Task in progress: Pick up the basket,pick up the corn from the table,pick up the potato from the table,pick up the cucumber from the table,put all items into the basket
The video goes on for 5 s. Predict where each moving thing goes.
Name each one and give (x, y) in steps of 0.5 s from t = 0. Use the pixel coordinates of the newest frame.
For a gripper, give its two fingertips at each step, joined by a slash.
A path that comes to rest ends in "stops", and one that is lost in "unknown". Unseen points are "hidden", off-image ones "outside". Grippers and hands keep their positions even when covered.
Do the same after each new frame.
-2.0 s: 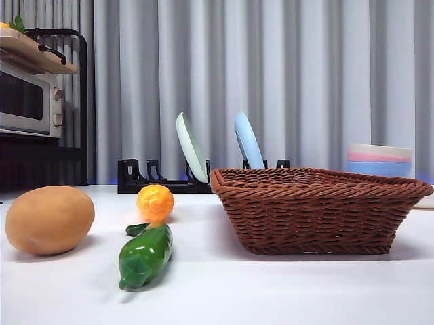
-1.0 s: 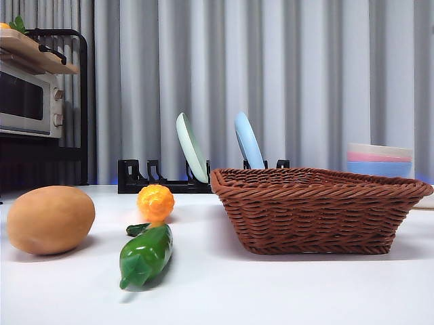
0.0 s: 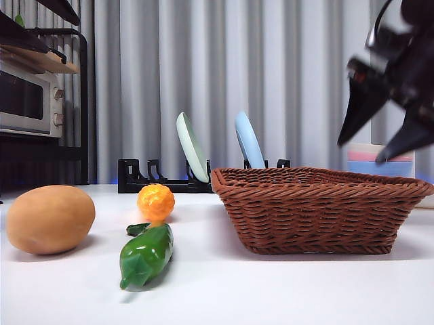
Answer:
brown wicker basket: (321, 211) (328, 205) (334, 71) (337, 35) (300, 110) (220, 129) (226, 129) (274, 131) (278, 132) (278, 133) (229, 133)
yellow-orange corn cob: (155, 203) (155, 203) (155, 203) (155, 204) hidden (200, 89) (200, 115) (242, 124) (245, 125) (246, 126) (195, 120)
tan potato: (51, 220) (51, 220) (51, 220) (51, 220) (51, 220) (51, 220) (51, 220) (51, 220) (49, 191) (46, 120) (110, 61)
left gripper: (48, 51)/(79, 23) (62, 63)/(93, 33) (114, 148)/(152, 134) (135, 193)/(172, 195) outside (173, 83)/(223, 90) (163, 66)/(226, 47) outside (1, 148)/(86, 148) (3, 105)/(87, 107) (78, 62)/(147, 55)
right gripper: (339, 145)/(377, 162) (353, 180)/(361, 184) (367, 41)/(375, 45) outside (316, 96)/(325, 99) (258, 99)/(267, 102) (265, 99)/(274, 101) (304, 107)/(312, 109) (307, 109)/(315, 111) (308, 110)/(316, 112) (267, 102)/(276, 105)

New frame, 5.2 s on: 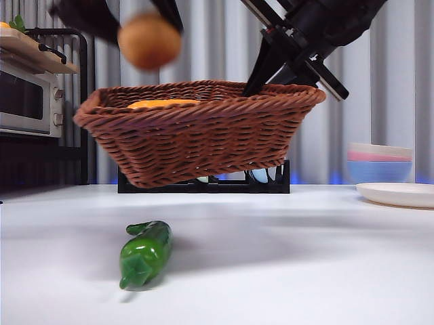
brown wicker basket: (199, 133) (201, 135) (274, 132) (292, 125) (300, 125) (301, 126) (302, 129) (293, 132) (260, 132) (231, 130) (246, 150)
yellow-orange corn cob: (164, 117) (164, 121) (240, 126) (254, 117) (261, 116) (261, 117) (260, 119) (248, 123) hidden hidden (213, 143)
tan potato: (149, 41) (161, 108) (223, 113) (240, 106) (248, 106) (249, 107) (249, 110) (237, 115) (201, 111) (168, 105) (196, 132)
green pepper-shaped cucumber: (147, 255) (147, 255) (147, 255) (147, 255) (147, 255) (140, 254) (130, 253) hidden hidden (221, 59) (264, 130)
left gripper: (123, 46)/(182, 34) (143, 88)/(199, 73) outside outside (112, 206)/(197, 199) (122, 245)/(187, 251) (132, 242)/(167, 253) outside outside (207, 52)/(239, 55) outside
right gripper: (242, 97)/(252, 100) (241, 100)/(251, 102) (302, 107)/(310, 109) (319, 103)/(327, 105) (327, 102)/(335, 105) (328, 102)/(336, 105) (330, 103)/(338, 105) (322, 102)/(331, 105) (293, 98)/(302, 101) (265, 95)/(274, 97) (279, 116)/(288, 118)

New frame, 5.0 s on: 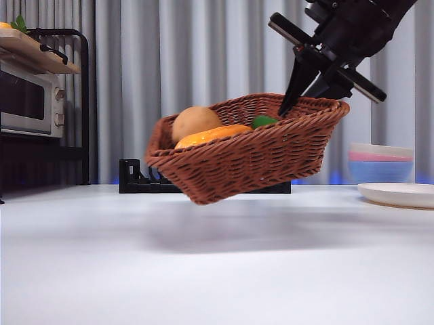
brown wicker basket: (247, 148) (231, 188) (231, 212) stops
yellow-orange corn cob: (214, 142) (196, 175) (195, 195) stops
tan potato: (197, 130) (193, 168) (196, 190) stops
left gripper: outside outside outside outside outside (39, 24)/(45, 18) (39, 41)/(45, 34) outside outside outside outside
right gripper: (279, 114)/(288, 116) (276, 128)/(298, 139) (274, 120)/(317, 144) outside (364, 15)/(371, 23) (393, 50)/(397, 58) stops

